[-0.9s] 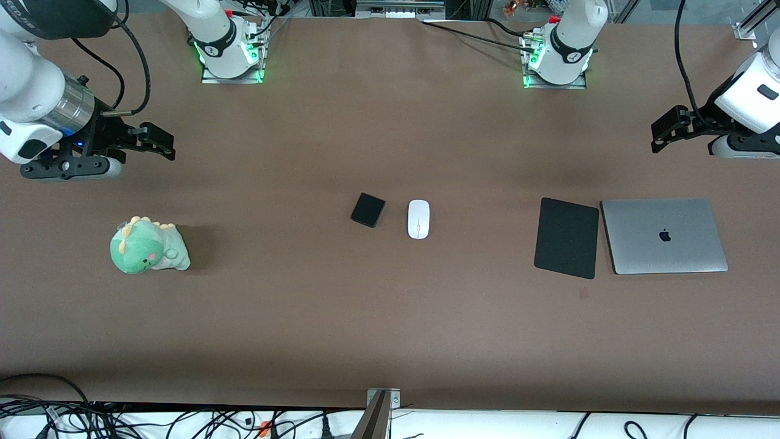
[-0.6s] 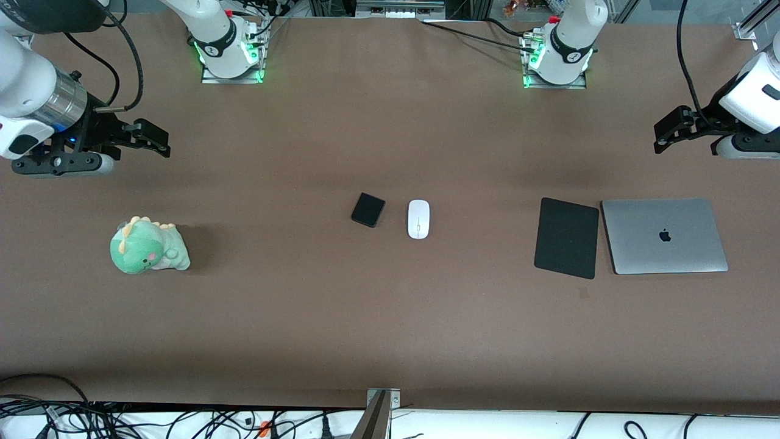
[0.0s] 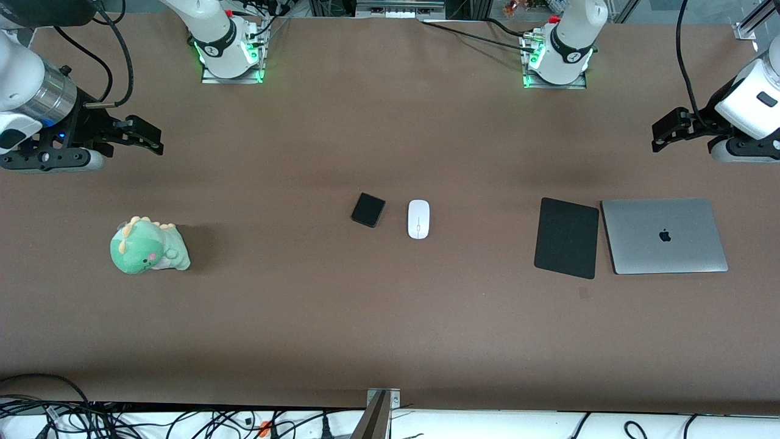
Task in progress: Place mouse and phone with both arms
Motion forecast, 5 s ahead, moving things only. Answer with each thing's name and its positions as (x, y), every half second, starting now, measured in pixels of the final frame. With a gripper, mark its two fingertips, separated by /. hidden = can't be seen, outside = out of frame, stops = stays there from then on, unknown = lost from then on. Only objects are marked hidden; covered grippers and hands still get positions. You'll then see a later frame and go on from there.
white computer mouse: (418, 220) (418, 220) (418, 220) (418, 220) (418, 220) hidden (418, 220) (418, 220) (457, 227) (544, 235) (574, 238)
robot's left gripper: (655, 147)/(706, 148) (646, 145)/(697, 147) (596, 155)/(640, 162) (513, 208)/(551, 219) (442, 224)/(477, 233) (412, 223)/(444, 228) (403, 218)/(434, 223) (407, 216)/(428, 220) (446, 221)/(468, 221) (543, 231)/(568, 233) (568, 224)/(590, 230)
robot's right gripper: (115, 153)/(160, 151) (115, 153)/(160, 151) (115, 153)/(160, 151) (113, 153)/(158, 152) (113, 154)/(158, 153) (113, 155)/(158, 153) (114, 156)/(159, 154) (118, 159)/(162, 158) (128, 166)/(171, 166) (222, 184)/(258, 192) (325, 188)/(356, 196)

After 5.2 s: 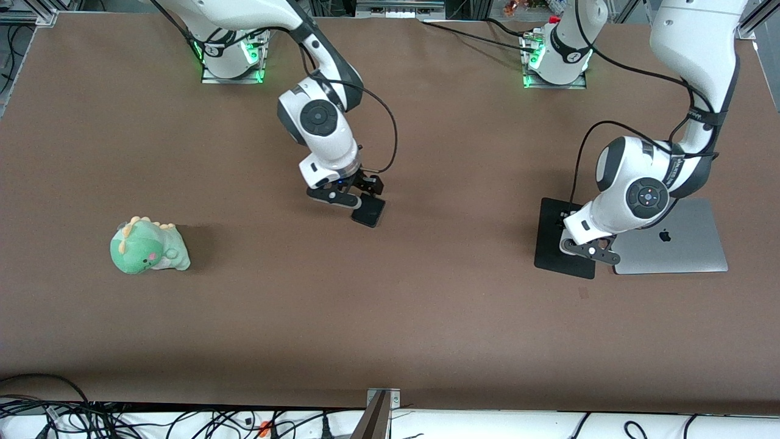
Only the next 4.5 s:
small black folded phone: (368, 210) (368, 210) (368, 210) (368, 210) (365, 212) (338, 221) (284, 232) (245, 239) stops
robot's left gripper: (563, 226)/(584, 233) (561, 230)/(583, 237) (563, 235)/(596, 245) (596, 216)/(638, 227) (614, 167)/(659, 175) (639, 148)/(689, 153) (635, 144)/(686, 150) stops
robot's right gripper: (342, 187)/(372, 194) (353, 193)/(383, 198) (353, 198)/(383, 203) (356, 199)/(385, 204) (356, 204)/(381, 209) (325, 216)/(351, 218) (238, 234)/(266, 231) (231, 235)/(257, 232) (223, 233)/(256, 230) (176, 191)/(216, 189)

